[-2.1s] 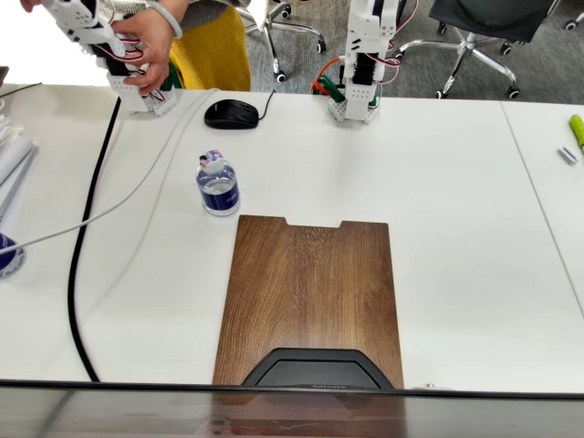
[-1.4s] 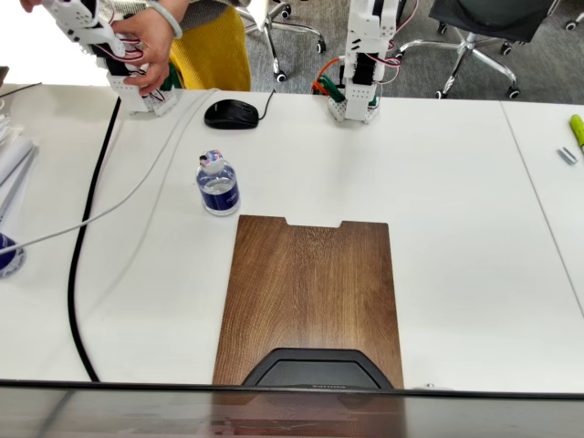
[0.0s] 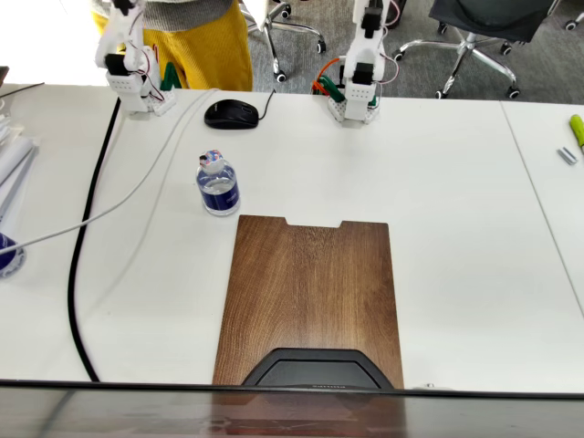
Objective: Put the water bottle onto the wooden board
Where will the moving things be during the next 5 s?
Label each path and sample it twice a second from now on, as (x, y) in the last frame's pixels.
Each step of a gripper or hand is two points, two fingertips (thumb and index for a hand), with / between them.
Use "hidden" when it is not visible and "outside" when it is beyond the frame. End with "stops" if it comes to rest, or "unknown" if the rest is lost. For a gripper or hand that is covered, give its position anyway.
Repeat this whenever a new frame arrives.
human hand on the left: outside outside outside outside outside (60, 5)/(68, 30) (62, 23)/(68, 45) (46, 46)/(52, 65) (9, 65)/(13, 85) (5, 75)/(12, 96) (1, 71)/(4, 90)
human hand on the right: outside outside outside outside outside outside outside (111, 5)/(93, 15) (92, 11)/(91, 36) (76, 12)/(97, 48) (80, 6)/(101, 57)
gripper: outside outside outside outside (372, 3)/(383, 4) (361, 12)/(385, 22) (351, 48)/(373, 60) (330, 68)/(352, 82) (276, 84)/(294, 102) (260, 94)/(276, 109) (254, 91)/(269, 103)

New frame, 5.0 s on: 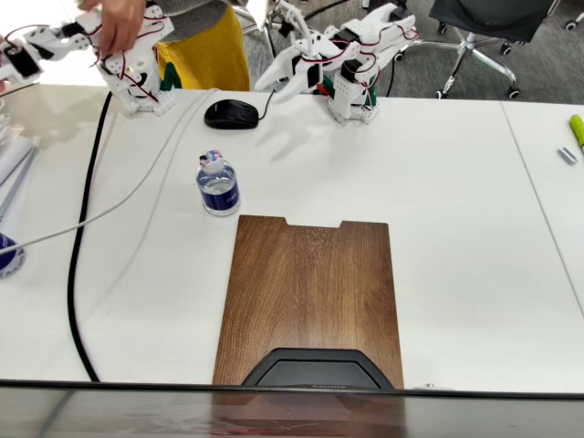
human hand on the right: (80, 6)/(101, 57) (82, 20)/(94, 54) (64, 30)/(81, 56) (47, 35)/(68, 58) (24, 47)/(51, 72) (13, 67)/(44, 89) (5, 78)/(38, 99) (2, 87)/(33, 103) (2, 87)/(33, 103) (2, 87)/(33, 103) (4, 75)/(32, 95)
gripper: (254, 91)/(269, 103) (247, 99)/(263, 113) (242, 115)/(264, 136) (233, 120)/(261, 148) (215, 132)/(243, 162) (200, 142)/(228, 174) (198, 160)/(228, 190) (191, 165)/(221, 194) (188, 167)/(215, 195) (188, 171)/(198, 182) (186, 171)/(196, 182)

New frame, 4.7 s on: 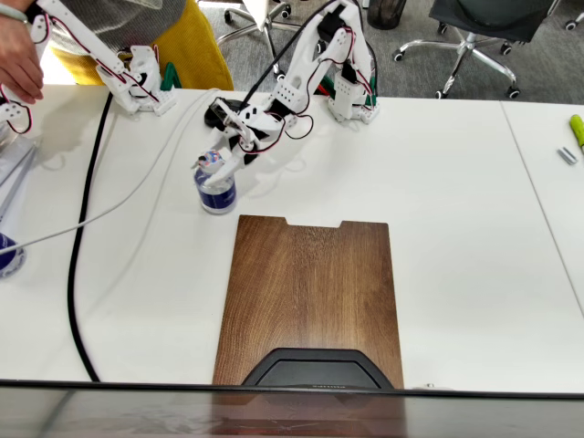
clear water bottle with blue label: (215, 184) (219, 182) (229, 181) (271, 198) (299, 219) (315, 239) (324, 244) stops
human hand on the left: outside outside outside outside outside (7, 178)/(9, 196) (16, 186)/(23, 204) (2, 204)/(59, 200) (1, 183)/(51, 192) (1, 130)/(49, 141) (18, 123)/(75, 120)
human hand on the right: (2, 87)/(33, 103) (5, 68)/(32, 89) (13, 55)/(35, 78) (21, 57)/(60, 89) (30, 71)/(77, 104) (39, 90)/(88, 118) (41, 94)/(91, 121) (39, 93)/(87, 120) (35, 83)/(82, 111) (43, 39)/(84, 71) (66, 20)/(103, 53)
gripper: (188, 172)/(198, 183) (184, 168)/(194, 179) (206, 156)/(219, 164) (254, 176)/(270, 182) (297, 204)/(316, 210) (304, 230)/(321, 235) (315, 237)/(333, 240) (310, 230)/(375, 248) (308, 217)/(385, 241) (304, 176)/(382, 202) (316, 146)/(390, 168)

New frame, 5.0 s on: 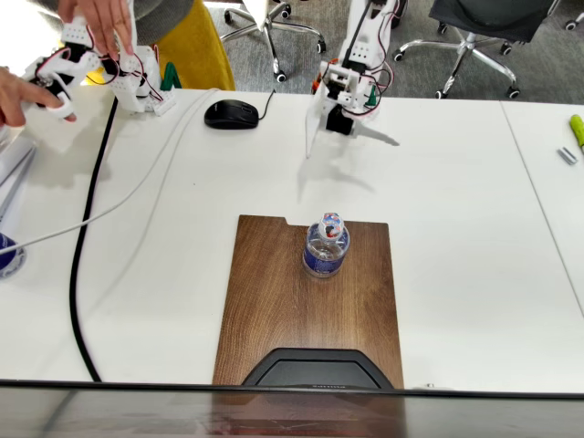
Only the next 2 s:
human hand on the left: (18, 123)/(75, 120) (32, 116)/(87, 113) (45, 110)/(98, 109) (45, 68)/(56, 71) (45, 35)/(22, 41)
human hand on the right: (66, 20)/(103, 53) (81, 22)/(115, 55) (94, 24)/(125, 57) (101, 20)/(127, 54) (106, 17)/(128, 51)
gripper: (316, 146)/(390, 168) (325, 123)/(397, 145) (329, 116)/(400, 139) (335, 91)/(405, 119) (354, 28)/(361, 32)

